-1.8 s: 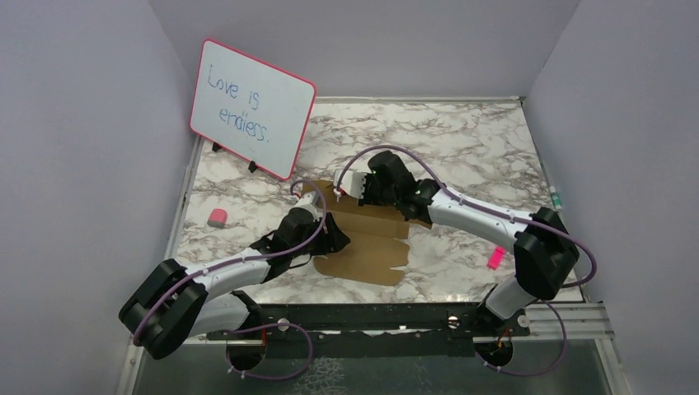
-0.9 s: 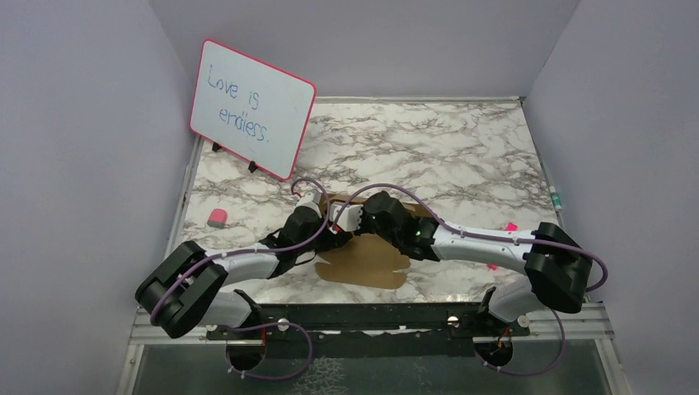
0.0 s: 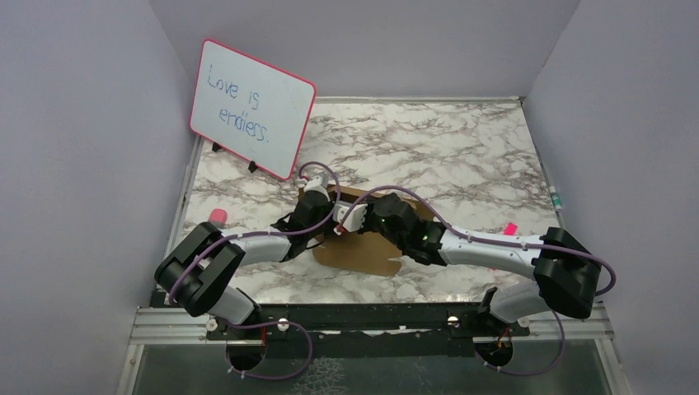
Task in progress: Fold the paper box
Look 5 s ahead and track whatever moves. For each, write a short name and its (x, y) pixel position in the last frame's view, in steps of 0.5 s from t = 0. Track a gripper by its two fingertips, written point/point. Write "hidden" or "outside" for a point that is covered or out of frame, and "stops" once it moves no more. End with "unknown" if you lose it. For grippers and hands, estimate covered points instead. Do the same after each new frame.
brown cardboard box: (364, 228) (368, 227) (372, 217) (376, 215) (376, 216) (376, 220) (376, 224) (376, 228) stops
robot's left gripper: (342, 219)/(357, 216) (321, 209)/(336, 205) (302, 191)/(316, 184) (313, 181)/(323, 177) (334, 186)/(341, 184) (324, 196)/(334, 193) (316, 200)/(327, 198) (307, 205)/(321, 203) (297, 198)/(314, 196) (321, 215)/(335, 214) (330, 210)/(340, 210)
robot's right gripper: (366, 196)/(366, 196) (371, 194)/(371, 194) (370, 183)/(370, 183) (369, 183)/(369, 183) (367, 182)/(367, 182) (369, 193)/(369, 193) (369, 195)/(369, 195) (372, 201)/(372, 201) stops

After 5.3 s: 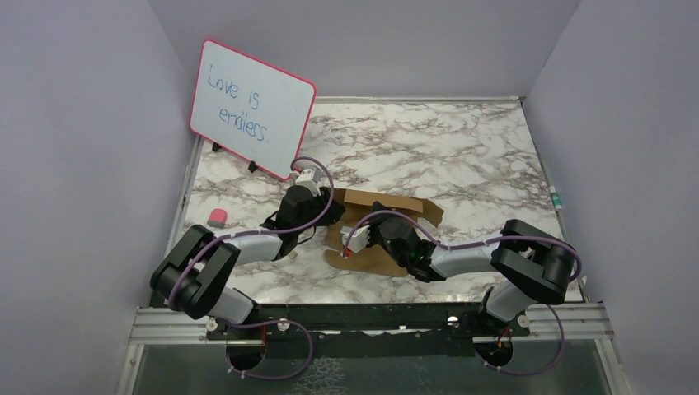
robot's left gripper: (339, 207)/(345, 207) (335, 207)/(342, 207) (327, 213)/(335, 213) (336, 214)/(340, 213) (344, 209)/(347, 209) (334, 207)/(338, 207) (334, 213)/(339, 212) (342, 213)/(345, 213) (346, 214)/(349, 214) (338, 214)/(342, 214) (299, 196)/(310, 195)

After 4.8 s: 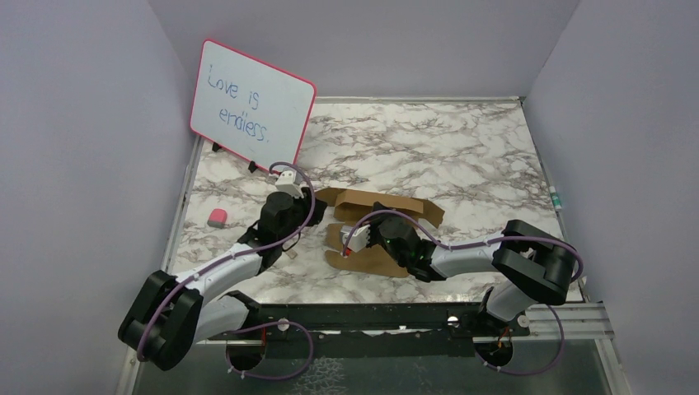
robot's left gripper: (317, 202)/(325, 202) (295, 199)/(312, 199) (311, 193)/(317, 194) (325, 202)/(325, 202) (335, 207)/(335, 207) (343, 212)/(343, 212) (345, 220)/(347, 220) (330, 212)/(341, 214) (299, 205)/(312, 205) (314, 214)/(328, 216) (329, 215)/(342, 219)

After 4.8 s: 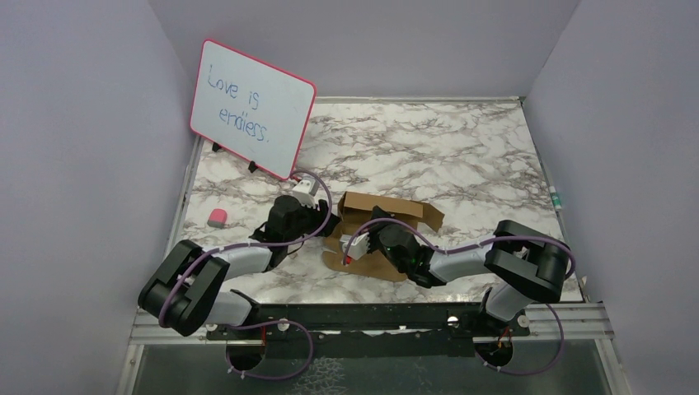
brown cardboard box: (379, 235) (379, 235) (378, 236) (376, 237) (376, 237) (375, 237) (372, 236) (371, 236) (369, 235) (367, 232) (363, 234)
robot's left gripper: (326, 214)/(339, 218) (331, 213)/(344, 218) (335, 212)/(348, 217) (334, 208)/(345, 211) (334, 205)/(343, 206) (330, 204)/(340, 204) (324, 201)/(335, 200) (331, 201)/(336, 200) (329, 207)/(330, 207) (327, 208)/(327, 208) (322, 210)/(322, 210)
robot's right gripper: (373, 208)/(373, 208) (372, 209)/(372, 209) (370, 213)/(370, 212) (368, 213)/(368, 213) (366, 214)/(366, 214) (365, 214)/(365, 214) (362, 213)/(362, 213) (364, 213)/(364, 213) (367, 218)/(367, 214) (373, 215)/(373, 212) (373, 205)/(393, 189)

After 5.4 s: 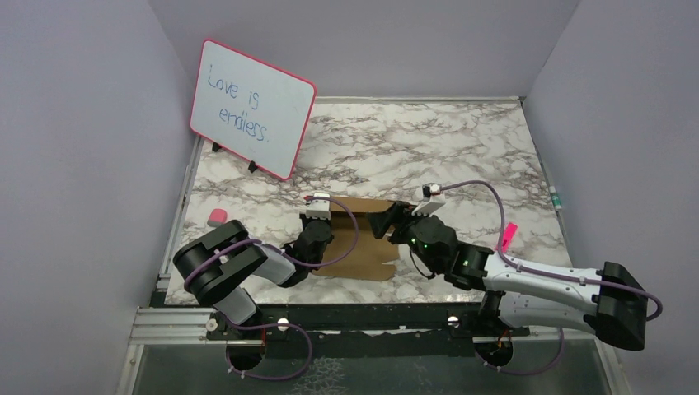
robot's left gripper: (323, 211)/(323, 211) (326, 211)/(326, 211) (328, 211)/(328, 211) (329, 207)/(329, 207) (328, 208)/(329, 208) (320, 215)/(326, 215) (316, 219)/(334, 220) (304, 228)/(325, 229) (309, 223)/(329, 225) stops
robot's right gripper: (368, 213)/(387, 215) (381, 216)/(390, 226) (380, 204)/(384, 211) (380, 207)/(380, 207) (380, 204)/(382, 209) (381, 196)/(402, 202) (387, 203)/(412, 203) (376, 209)/(397, 215) (373, 204)/(383, 218) (373, 199)/(377, 212) (375, 196)/(376, 201)

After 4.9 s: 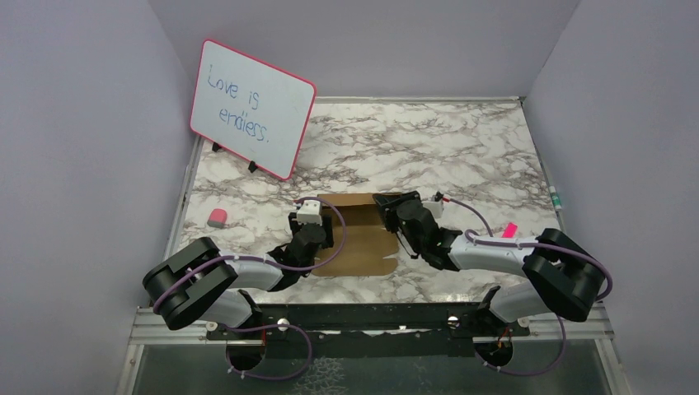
robot's left gripper: (310, 222)/(329, 223) (309, 220)/(328, 221) (310, 217)/(325, 218) (308, 212)/(315, 211) (313, 208)/(317, 207) (311, 211)/(320, 208) (308, 213)/(324, 207) (306, 218)/(326, 216) (305, 216)/(326, 219) (295, 224)/(307, 224) (300, 222)/(313, 223)

